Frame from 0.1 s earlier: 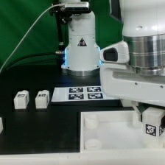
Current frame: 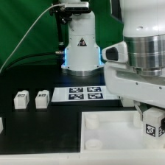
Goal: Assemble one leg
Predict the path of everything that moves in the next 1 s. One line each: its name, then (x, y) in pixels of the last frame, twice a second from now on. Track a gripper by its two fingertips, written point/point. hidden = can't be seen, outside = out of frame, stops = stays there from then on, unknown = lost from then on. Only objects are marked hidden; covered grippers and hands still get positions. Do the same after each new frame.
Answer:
robot gripper: (143, 121)/(163, 128) (152, 121)/(160, 132) (153, 120)/(154, 132)

